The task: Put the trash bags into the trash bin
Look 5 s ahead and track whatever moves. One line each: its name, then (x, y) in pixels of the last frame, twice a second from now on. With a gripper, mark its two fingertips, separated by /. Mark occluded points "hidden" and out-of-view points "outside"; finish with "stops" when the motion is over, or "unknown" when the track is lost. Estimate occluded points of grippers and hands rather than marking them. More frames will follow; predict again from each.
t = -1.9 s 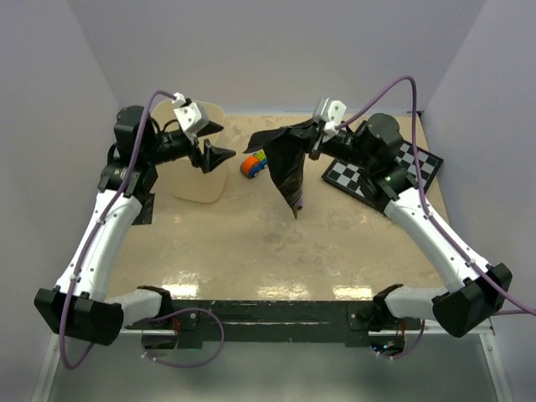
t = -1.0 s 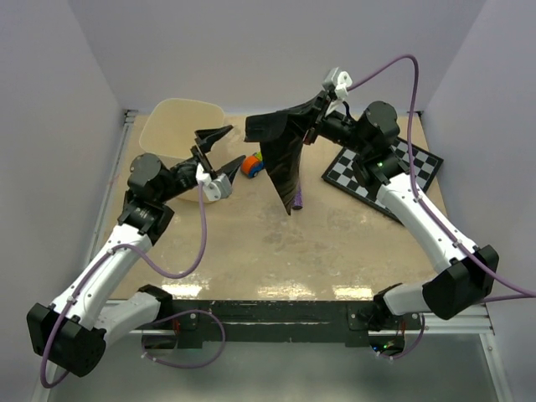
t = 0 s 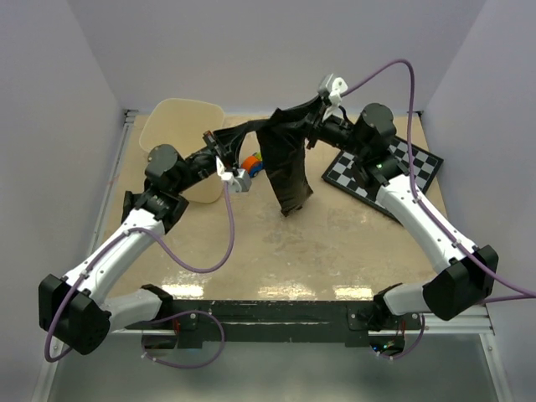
unfolded black trash bag: (281, 155) (271, 171) (265, 180) (265, 179) (265, 176) (264, 176) (268, 178) (267, 172) stops
robot's left gripper: (248, 126)/(248, 126) (255, 137)/(255, 137) (254, 140)/(254, 140) (250, 125)/(250, 125) (248, 122)/(248, 122) (248, 124)/(248, 124) (249, 134)/(252, 151) (247, 142)/(249, 166) (254, 128)/(256, 153) (254, 146)/(254, 147) (252, 123)/(253, 147)
robot's right gripper: (273, 125)/(281, 112) (280, 162)/(290, 128) (275, 156)/(284, 128) (254, 147)/(265, 128) (259, 141)/(260, 139) (262, 145)/(263, 143) (264, 148)/(264, 148) (270, 142)/(270, 142) stops

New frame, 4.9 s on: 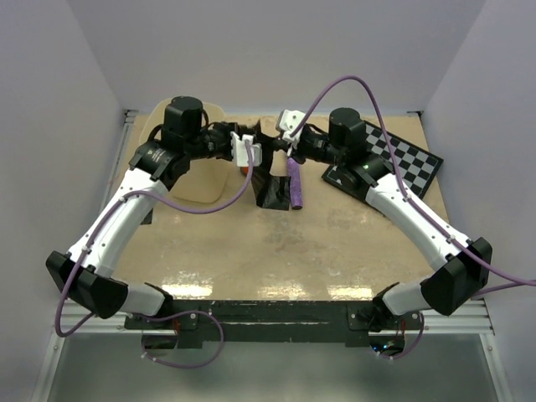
unfolded black trash bag: (269, 173) (266, 175) (267, 176) (269, 172) (268, 168) (267, 166) (266, 164) (262, 164) stops
robot's left gripper: (252, 130)/(253, 140) (249, 104)/(251, 133) (253, 143)/(252, 155) (262, 144)/(262, 144) (262, 127)/(262, 127) (266, 122)/(266, 122) (265, 127)/(265, 127) (263, 124)/(263, 124) (262, 124)/(262, 124) (262, 128)/(262, 128) (263, 134)/(263, 134)
robot's right gripper: (271, 140)/(271, 140) (271, 144)/(271, 144) (272, 140)/(272, 140) (260, 142)/(260, 142) (260, 131)/(260, 131) (261, 132)/(261, 132) (262, 135)/(262, 135) (258, 139)/(258, 139) (259, 142)/(259, 142) (268, 129)/(268, 129) (268, 130)/(268, 130)

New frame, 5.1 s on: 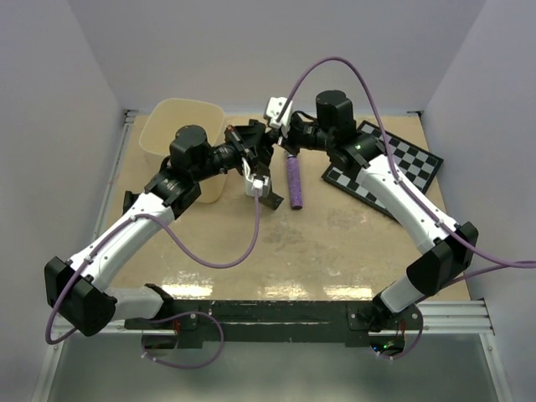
robot's left gripper: (265, 127)/(265, 127) (265, 133)/(265, 133) (262, 130)/(262, 130) (261, 132)/(261, 132) (263, 133)/(263, 133) (230, 98)/(242, 123) (247, 119)/(257, 137) (264, 120)/(272, 137) (273, 127)/(276, 137) (277, 134)/(277, 134) (265, 129)/(265, 129)
robot's right gripper: (264, 136)/(264, 136) (267, 130)/(267, 130) (262, 133)/(262, 133) (264, 130)/(264, 130) (258, 148)/(258, 148) (273, 133)/(273, 133) (273, 135)/(273, 135) (277, 134)/(277, 134) (273, 140)/(273, 140) (275, 138)/(275, 138) (280, 147)/(281, 145)

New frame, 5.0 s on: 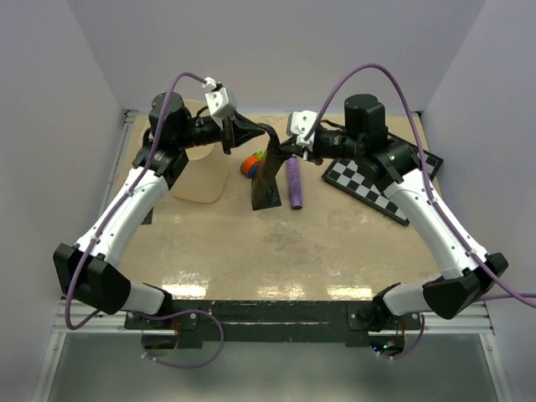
unfolded black trash bag: (267, 173) (255, 198) (249, 211) (249, 211) (249, 211) (251, 212) (252, 213) stops
robot's left gripper: (264, 129)/(264, 129) (261, 148)/(263, 152) (263, 213)/(260, 221) (269, 233)/(263, 240) (272, 232)/(266, 238) (267, 239)/(267, 239) (273, 216)/(273, 216) (288, 224)/(276, 242) (274, 242)/(274, 242) (286, 228)/(280, 237) (301, 214)/(288, 228)
robot's right gripper: (281, 147)/(281, 145) (287, 152)/(289, 148) (309, 172)/(318, 165) (324, 157)/(335, 151) (327, 158)/(338, 151) (328, 157)/(339, 151) (325, 178)/(334, 172) stops

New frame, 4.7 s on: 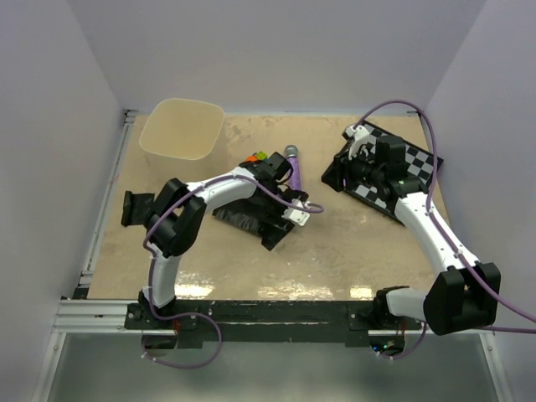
unfolded black trash bag: (255, 214) (251, 218) (249, 219) (258, 203) (265, 193) (260, 202) (252, 218) (252, 218) (254, 221) (255, 213) (271, 180)
robot's left gripper: (298, 210)/(286, 228) (291, 226)/(280, 235) (273, 243)/(273, 243) (289, 186)/(289, 186) (292, 175)/(292, 175) (292, 166)/(292, 166) (289, 170)/(286, 187) (279, 230)/(260, 251) (277, 247)/(270, 253) (283, 243)/(283, 243) (294, 164)/(294, 164)
robot's right gripper: (323, 178)/(332, 173) (324, 177)/(334, 171) (324, 176)/(334, 170) (315, 178)/(327, 168) (288, 189)/(296, 176) (291, 185)/(299, 174) (300, 181)/(310, 172) (317, 175)/(330, 168) (319, 179)/(331, 172) (318, 181)/(330, 175) (318, 183)/(324, 178)

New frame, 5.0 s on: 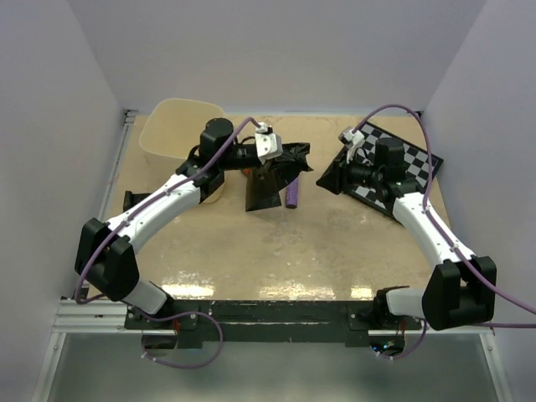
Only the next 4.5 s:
unfolded black trash bag: (273, 176) (277, 173) (279, 172) (282, 167) (281, 176) (282, 175) (284, 174) (283, 178) stops
robot's left gripper: (295, 159)/(295, 159) (299, 159)/(299, 159) (301, 157)/(301, 157) (299, 143)/(299, 143) (299, 150)/(299, 150) (299, 150)/(299, 150) (292, 149)/(292, 149) (296, 142)/(297, 155) (301, 146)/(301, 146) (292, 140)/(292, 140)
robot's right gripper: (316, 182)/(321, 178) (307, 160)/(309, 151) (305, 157)/(310, 144) (306, 156)/(308, 150) (302, 156)/(303, 143) (301, 149)/(301, 146) (309, 143)/(309, 143) (305, 149)/(305, 149) stops

